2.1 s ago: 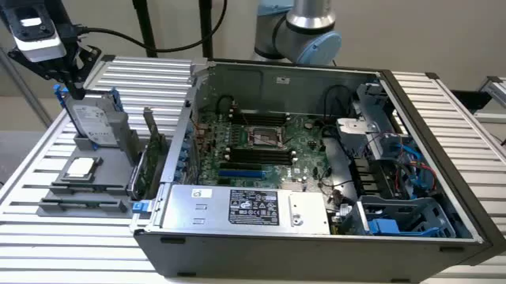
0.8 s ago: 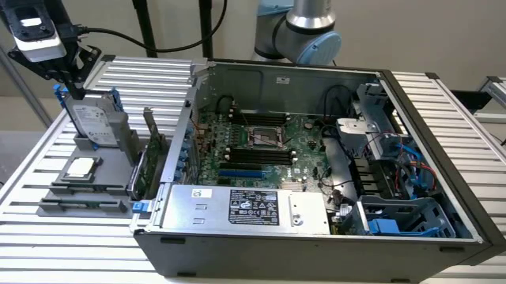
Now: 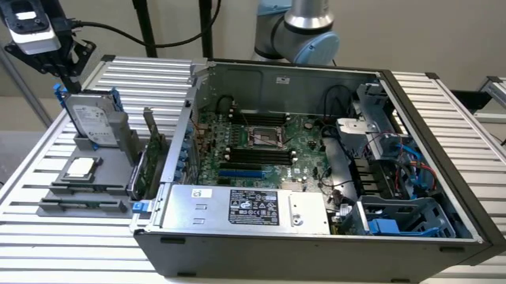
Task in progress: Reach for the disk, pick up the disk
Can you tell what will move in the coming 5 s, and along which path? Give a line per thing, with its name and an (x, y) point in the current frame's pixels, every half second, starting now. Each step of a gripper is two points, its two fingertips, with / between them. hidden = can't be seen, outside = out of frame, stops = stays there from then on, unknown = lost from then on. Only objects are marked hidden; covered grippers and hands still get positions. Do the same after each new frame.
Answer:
gripper: (78, 92)/(77, 92) (72, 86)/(72, 86) (68, 84)/(67, 84) stops

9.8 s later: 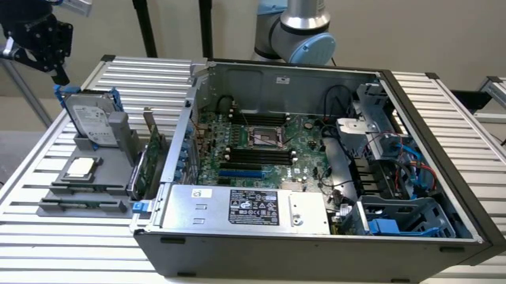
gripper: (65, 85)/(65, 85) (65, 85)/(65, 85) (67, 85)/(67, 85) (68, 85)/(68, 86) (69, 85)/(69, 85) (69, 84)/(69, 85) (72, 81)/(67, 88) (74, 78)/(64, 92) (76, 81)/(66, 95) (78, 85)/(68, 99) (80, 89)/(70, 103)

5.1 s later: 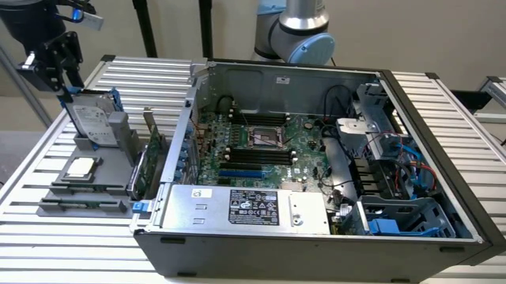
gripper: (80, 90)/(71, 104) (82, 93)/(73, 107) (84, 97)/(74, 111) (84, 98)/(75, 112) (85, 98)/(76, 112) (84, 98)/(75, 112) (83, 100)/(76, 111) (82, 100)/(76, 111) (82, 102)/(77, 110) stops

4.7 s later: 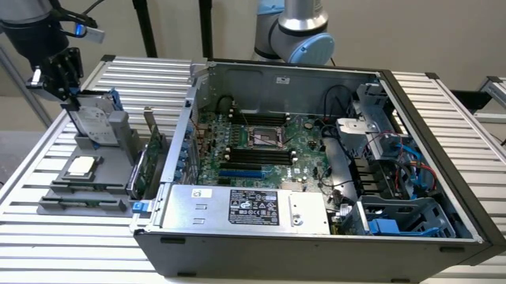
hard disk in blue caddy: (99, 120) (99, 120) (99, 121) (98, 121) (98, 121) (97, 121) (95, 116) (92, 109) (90, 101) (87, 91) (85, 81)
gripper: (81, 104)/(76, 111) (80, 104)/(76, 112) (80, 105)/(76, 112) (80, 105)/(75, 112) (80, 105)/(75, 112) (80, 105)/(75, 112) (78, 101)/(73, 108) (73, 92)/(68, 99) (68, 83)/(63, 90) (64, 73)/(58, 80) (61, 62)/(55, 70)

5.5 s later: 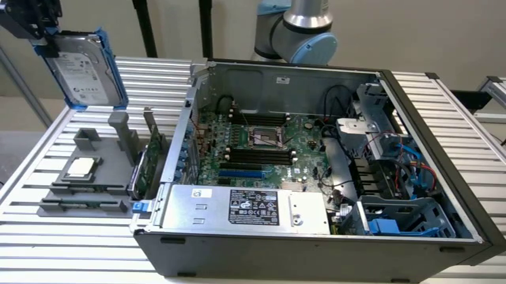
hard disk in blue caddy: (83, 71) (92, 61) (102, 54) (112, 52) (122, 50) (134, 52) (147, 48) (159, 43) (174, 44) (189, 45) (205, 46)
gripper: (61, 51)/(56, 58) (67, 39)/(62, 47) (76, 30)/(71, 37) (87, 24)/(81, 32) (99, 27)/(94, 34) (111, 28)/(107, 36) (122, 20)/(118, 28) (135, 15)/(131, 23) (150, 15)/(147, 23) (166, 16)/(164, 25) (182, 18)/(180, 27)

